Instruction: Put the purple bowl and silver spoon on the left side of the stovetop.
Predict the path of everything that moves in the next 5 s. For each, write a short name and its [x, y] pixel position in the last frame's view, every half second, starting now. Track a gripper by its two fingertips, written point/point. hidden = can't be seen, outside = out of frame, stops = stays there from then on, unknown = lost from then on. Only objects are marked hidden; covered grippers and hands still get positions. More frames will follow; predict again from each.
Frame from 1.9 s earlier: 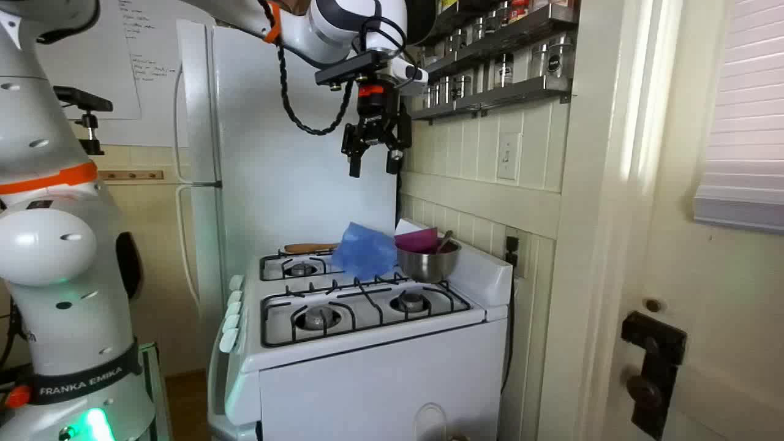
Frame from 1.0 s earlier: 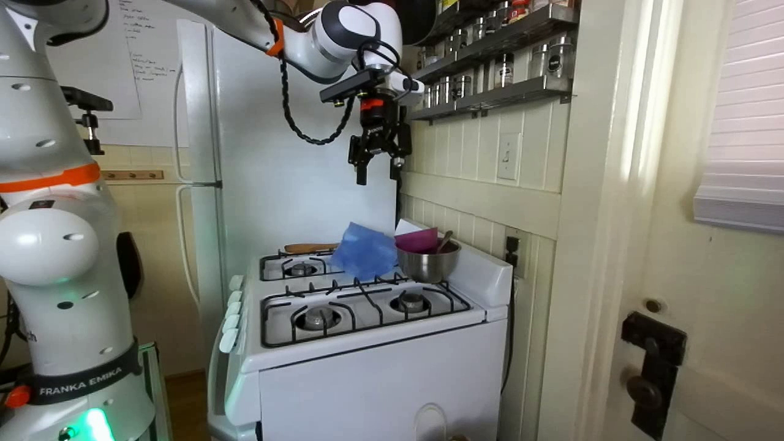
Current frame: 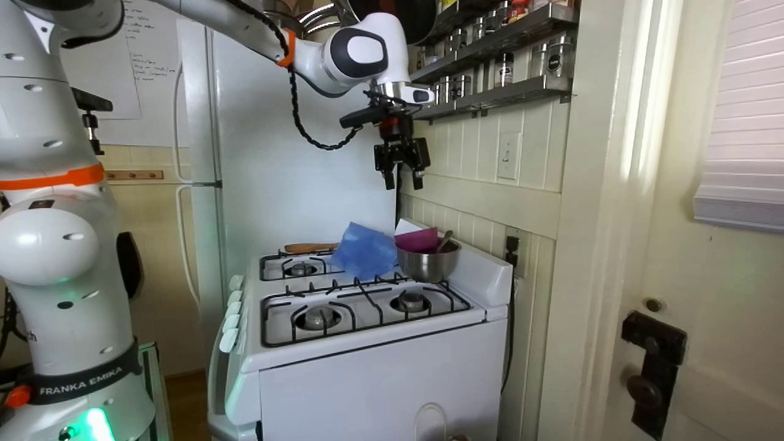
purple bowl: [416, 241] [416, 241] [416, 241] [416, 241] [416, 241] [416, 241] [416, 242] [417, 243] [408, 241] [385, 238] [362, 235]
gripper: [418, 189]/[392, 190] [424, 219]/[398, 216] [424, 218]/[398, 214] [424, 218]/[398, 214] [425, 219]/[400, 215] [426, 224]/[400, 220] [430, 234]/[405, 228] [436, 238]/[418, 234] [433, 237]/[430, 237] [426, 229]/[425, 229] [389, 226]/[388, 225]

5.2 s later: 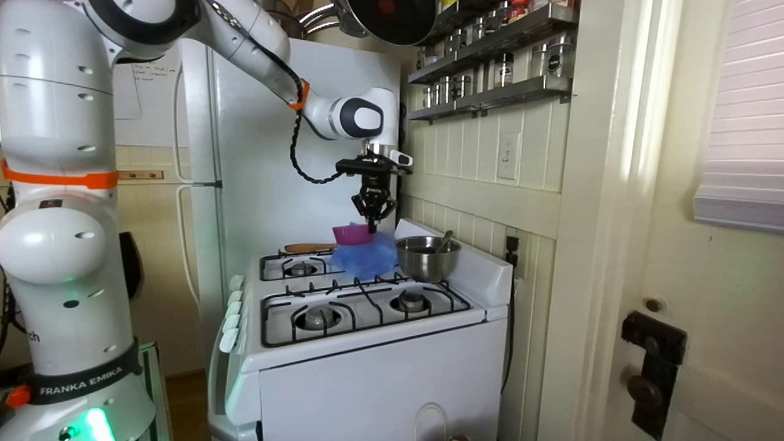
purple bowl: [353, 234] [336, 242] [332, 245] [334, 244] [335, 244] [336, 245] stops
gripper: [373, 233]/[372, 233] [347, 249]/[346, 249] [356, 232]/[355, 232] [358, 232]/[357, 232] [355, 239]/[354, 239] [358, 244]/[357, 244] [355, 244]/[354, 244] [363, 242]/[349, 241] [370, 225]/[343, 227] [372, 208]/[347, 215] [383, 206]/[358, 213]

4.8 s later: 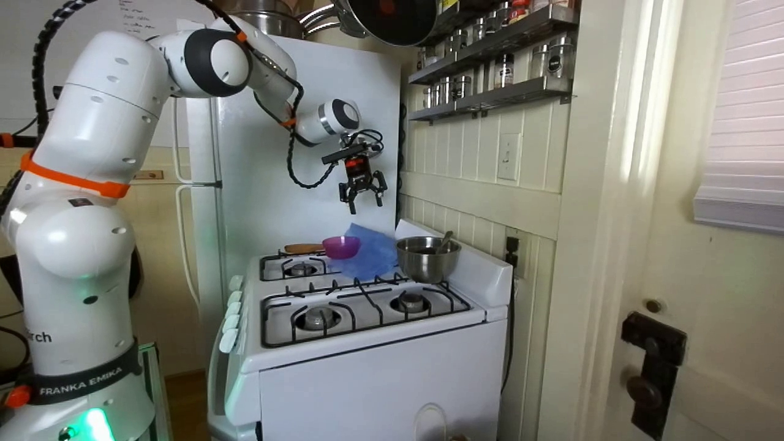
gripper: [380, 206]/[356, 213] [382, 206]/[358, 214] [382, 206]/[358, 214] [382, 206]/[358, 214] [383, 206]/[359, 213] [384, 205]/[359, 212] [400, 194]/[376, 202] [403, 190]/[379, 198] [418, 181]/[394, 189] [422, 195]/[398, 200] [428, 199]/[402, 202]

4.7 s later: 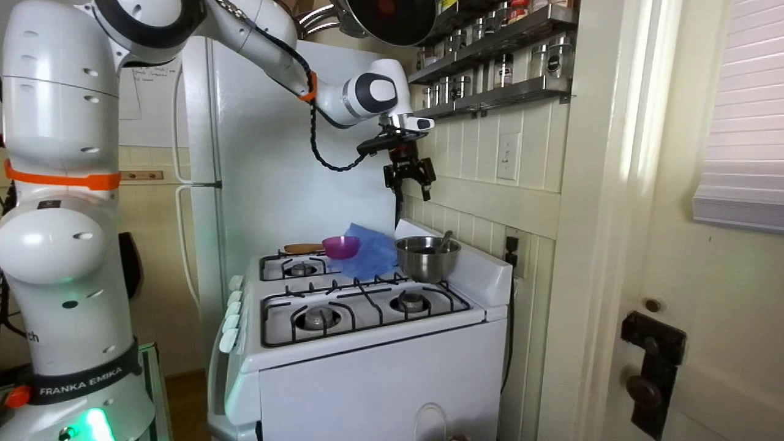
silver spoon: [441, 245] [441, 245] [441, 245] [441, 245] [440, 246] [440, 246] [439, 246] [434, 242] [427, 230] [417, 219] [403, 212]
gripper: [427, 200]/[402, 202] [432, 204]/[404, 208] [445, 222]/[415, 224] [445, 240]/[417, 241] [447, 248]/[428, 247] [449, 251]/[427, 250] [441, 254]/[434, 253] [439, 248]/[435, 248] [435, 226]/[431, 227] [425, 216]/[422, 217] [412, 208]/[409, 209]

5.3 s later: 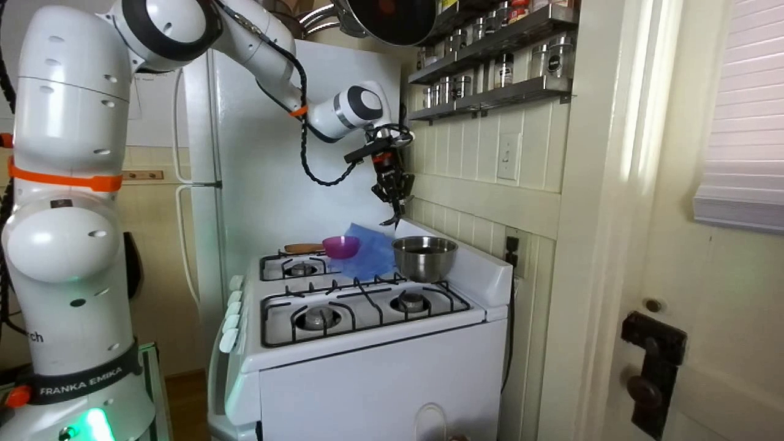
silver spoon: [393, 217] [379, 225] [379, 239] [381, 251] [382, 259] stops
gripper: [403, 214]/[400, 214] [386, 222]/[383, 223] [387, 238]/[384, 238] [391, 249]/[388, 249] [389, 257]/[387, 257] [393, 254]/[381, 254] [401, 221]/[379, 224] [417, 218]/[400, 218] [424, 228]/[411, 222] [418, 228]/[405, 224] [409, 214]/[402, 213]

